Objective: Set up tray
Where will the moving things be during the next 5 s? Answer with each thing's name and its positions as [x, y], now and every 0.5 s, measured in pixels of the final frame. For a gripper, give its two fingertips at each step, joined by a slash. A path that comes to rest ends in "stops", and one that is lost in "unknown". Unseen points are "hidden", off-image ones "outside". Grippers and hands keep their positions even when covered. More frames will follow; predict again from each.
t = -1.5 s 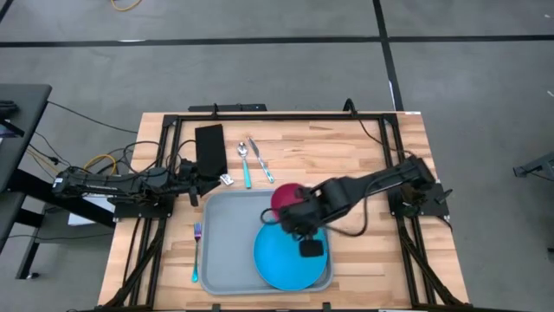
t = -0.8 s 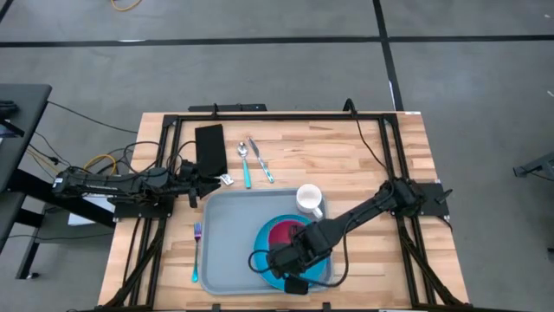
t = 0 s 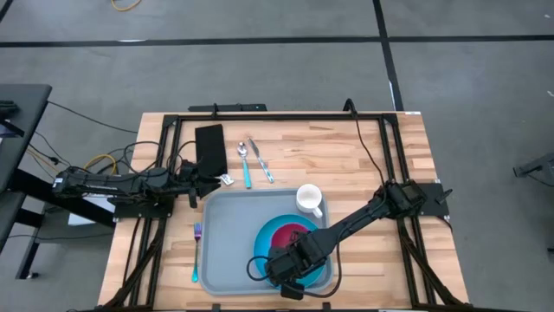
robot's left gripper: [221, 181]/[221, 185] [221, 181]/[221, 185] [221, 181]/[221, 185] [221, 179]/[221, 183] [218, 171]/[220, 175] stops
robot's right gripper: [290, 270]/[290, 270] [289, 275]/[290, 268] [271, 264]/[270, 254] [287, 229]/[286, 221] [323, 204]/[320, 196] [353, 186]/[349, 178] [351, 184]/[347, 176] [347, 190]/[344, 183] [346, 185]/[345, 179] stops

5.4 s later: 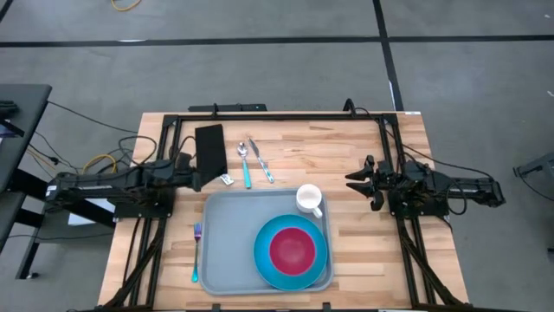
black folded napkin: [211, 153] [211, 153] [211, 153] [211, 153] [211, 153] [211, 153] [211, 153] [204, 158] [211, 171] [218, 184] [222, 201]
robot's left gripper: [216, 173]/[218, 174] [215, 172]/[219, 176] [222, 168]/[224, 173] [220, 168]/[222, 173] [218, 170]/[220, 176] [222, 171]/[223, 173] [220, 175]/[220, 175] [217, 174]/[217, 174] [222, 186]/[222, 186] [231, 193]/[231, 193] [231, 224]/[231, 224]

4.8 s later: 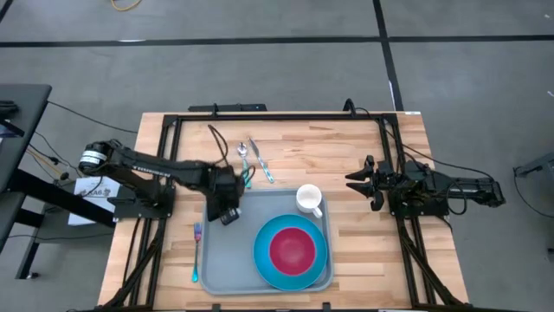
black folded napkin: [222, 192] [223, 214] [223, 231] [224, 236] [226, 240] stops
robot's left gripper: [231, 209]/[231, 209] [229, 240]/[229, 240] [231, 256]/[231, 256] [232, 264]/[232, 264] [234, 264]/[234, 265] [233, 265]/[233, 266] [233, 263]/[234, 268] [231, 259]/[233, 267] [205, 236]/[212, 240] [182, 238]/[190, 240] [187, 251]/[195, 253]

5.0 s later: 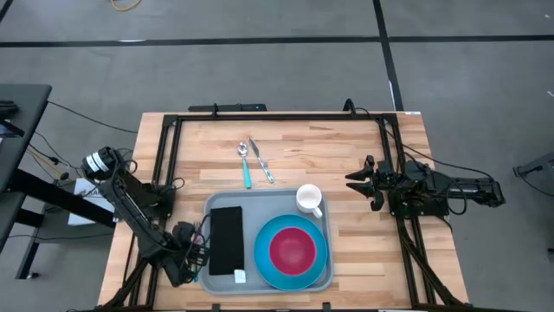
iridescent fork: [197, 251] hidden hidden hidden [195, 247] [198, 239] [205, 235] [215, 236] [217, 237] stops
robot's left gripper: [187, 251]/[195, 253] [191, 252]/[199, 255] [194, 252]/[202, 254] [195, 251]/[198, 252] [195, 250]/[195, 250] [197, 241]/[197, 241] [214, 224]/[214, 224] [219, 233]/[219, 233] [220, 239]/[220, 239] [217, 239]/[221, 239] [231, 206]/[235, 205]

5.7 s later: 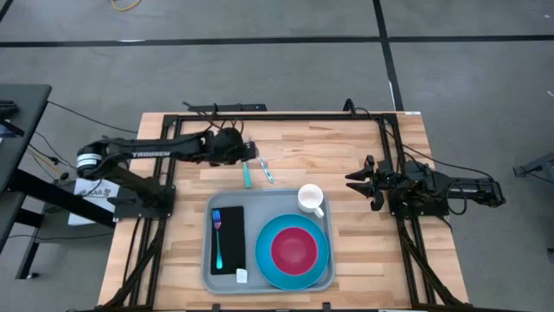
spoon with teal handle: [245, 165] [245, 165] [245, 165] [245, 165] [244, 165] [242, 163] [239, 161] [233, 175] [226, 212] [226, 227] [227, 233]
robot's left gripper: [245, 155]/[252, 154] [242, 168]/[250, 167] [241, 165]/[249, 165] [241, 172]/[250, 172] [241, 173]/[247, 173] [242, 173]/[244, 173] [239, 168]/[242, 168] [235, 178]/[237, 178] [224, 218]/[226, 218] [229, 238]/[231, 238] [227, 242]/[229, 242]

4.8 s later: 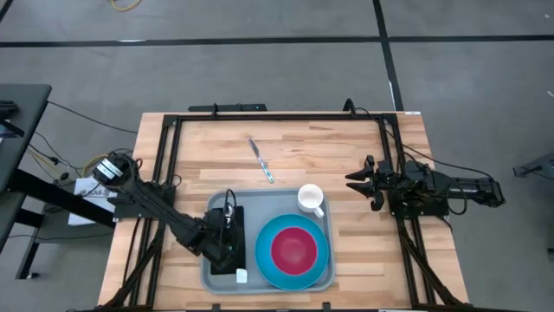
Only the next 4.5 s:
robot's left gripper: [229, 238]/[231, 238] [225, 244]/[227, 243] [225, 243]/[228, 242] [225, 243]/[228, 242] [224, 243]/[231, 243] [232, 233]/[239, 232] [262, 187]/[267, 189] [251, 163]/[257, 162] [259, 166]/[265, 163] [256, 163]/[262, 159]

